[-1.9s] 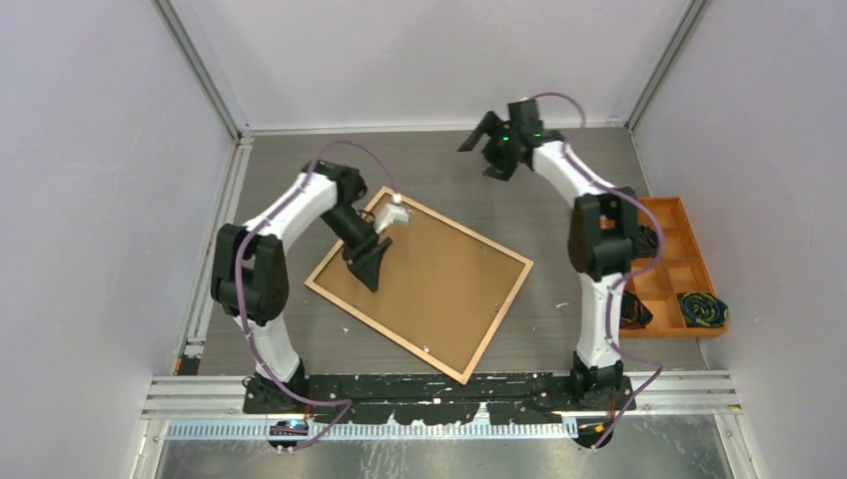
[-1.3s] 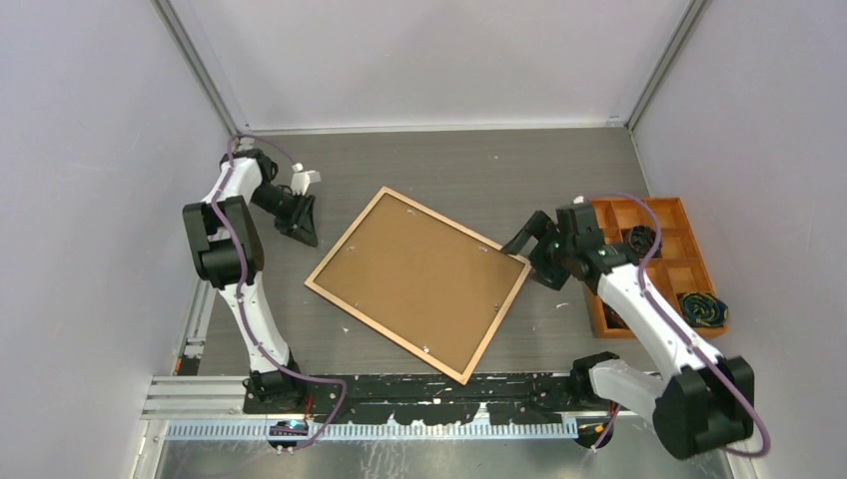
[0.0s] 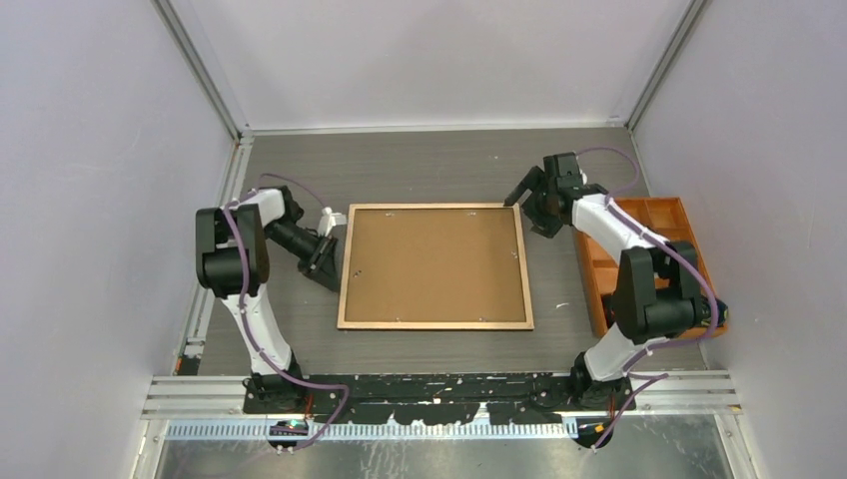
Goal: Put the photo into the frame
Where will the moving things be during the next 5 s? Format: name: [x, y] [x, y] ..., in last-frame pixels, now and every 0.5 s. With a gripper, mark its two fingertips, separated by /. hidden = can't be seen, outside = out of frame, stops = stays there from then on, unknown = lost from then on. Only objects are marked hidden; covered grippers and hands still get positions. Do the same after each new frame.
robot's left gripper: [337, 288]/[340, 288] [344, 274]/[347, 273] [345, 273]/[346, 272] [345, 272]/[346, 272] [345, 272]/[346, 272] [345, 272]/[346, 272] [345, 272]/[345, 272] [345, 272]/[345, 272] [345, 272]/[345, 272] [344, 271]/[345, 271] [342, 244]/[346, 242]
robot's right gripper: [507, 206]/[532, 228] [419, 225]/[445, 240] [358, 253]/[378, 263] [349, 258]/[368, 268] [348, 260]/[365, 269] [346, 266]/[363, 275] [346, 265]/[364, 273] [343, 263]/[360, 272] [341, 260]/[356, 269] [357, 241]/[373, 251] [396, 206]/[413, 217]

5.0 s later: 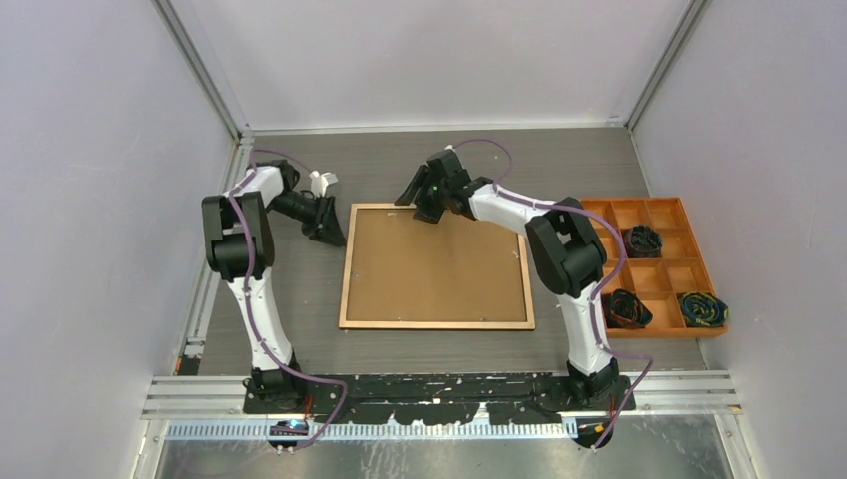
robot's right gripper: [396, 205]/[413, 216] [388, 207]/[405, 218] [382, 206]/[397, 217] [380, 205]/[394, 216] [381, 203]/[395, 214] [385, 202]/[403, 216] [455, 204]/[471, 221] [461, 209]/[477, 222] [465, 204]/[479, 215] stops

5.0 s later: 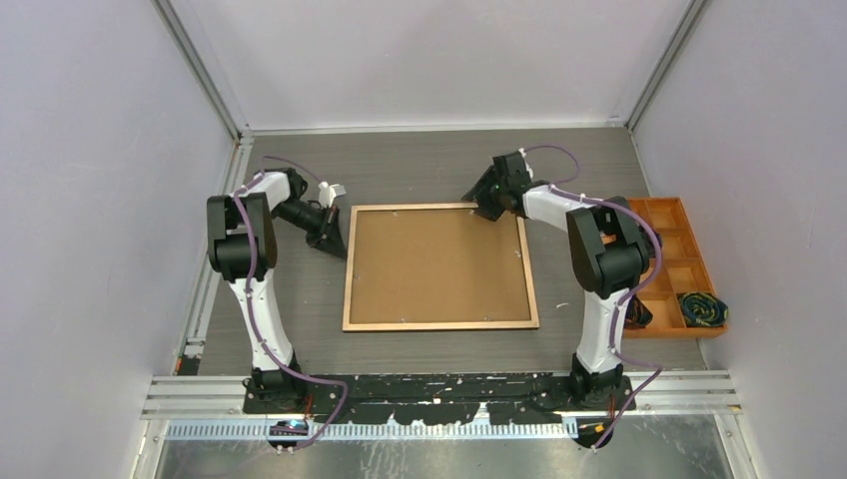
robot's left gripper: [347, 256]/[348, 256] [347, 256]/[348, 256] [348, 256]/[348, 256] [347, 255]/[348, 255] [350, 259]/[353, 258] [349, 263]/[351, 262] [349, 263]/[351, 262] [349, 263]/[350, 262] [346, 261]/[350, 261] [327, 252]/[344, 255] [323, 274]/[340, 281]
robot's right gripper: [465, 199]/[478, 211] [466, 201]/[478, 213] [463, 198]/[473, 210] [481, 214]/[497, 226] [493, 254]/[510, 264] [500, 254]/[518, 263] [505, 247]/[520, 254] [507, 245]/[520, 251] [477, 236]/[503, 242] [424, 326]/[443, 303] [425, 335]/[434, 316]

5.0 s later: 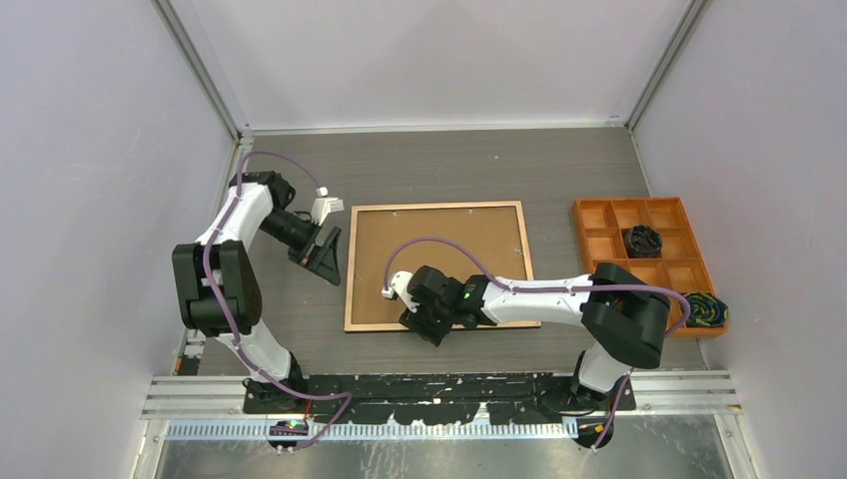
picture frame: [441, 266] [453, 274] [443, 271] [432, 269] [427, 264] [422, 259] [422, 250] [427, 227] [428, 211] [426, 224] [425, 242]
robot's left gripper: [323, 274]/[340, 282] [318, 278]/[334, 295] [324, 268]/[328, 311] [344, 250]/[337, 288] [344, 249]/[342, 260] [342, 243]/[340, 253] [340, 239]/[339, 249] [327, 184]/[346, 229] [271, 151]/[308, 176] [292, 219]/[322, 229] [295, 252]/[325, 258]
robot's right gripper: [424, 335]/[433, 316] [418, 321]/[419, 321] [396, 299]/[397, 297] [382, 283]/[384, 282] [378, 277]/[384, 271] [413, 282]/[433, 250] [428, 282]/[439, 261] [425, 242]/[432, 233] [438, 180]/[446, 181] [464, 217]/[471, 220] [475, 249]/[487, 256]

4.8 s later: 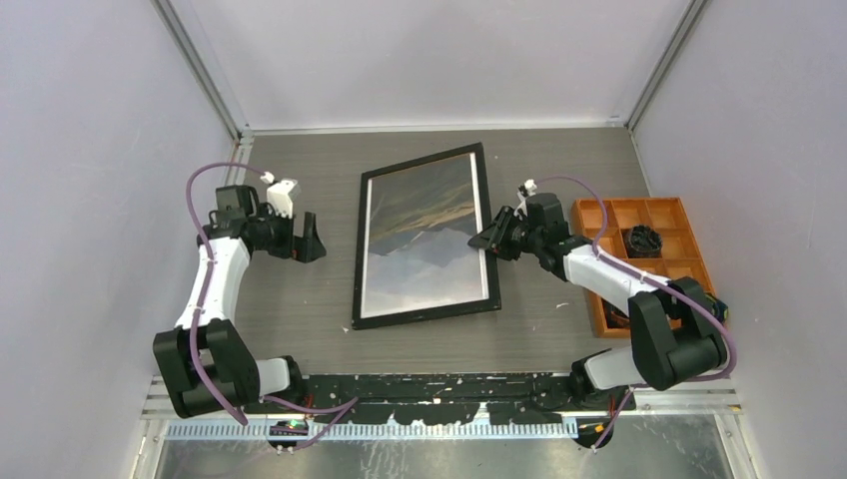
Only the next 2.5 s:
robot's left gripper: [294, 243]/[325, 251] [291, 250]/[323, 254] [287, 245]/[320, 242] [295, 239]/[327, 239] [301, 228]/[335, 230] [299, 230]/[334, 232]
robot's right gripper: [473, 243]/[479, 247] [476, 252]/[504, 266] [538, 207]/[574, 223] [593, 236]/[626, 258] [571, 223]/[605, 239] [567, 223]/[601, 237]

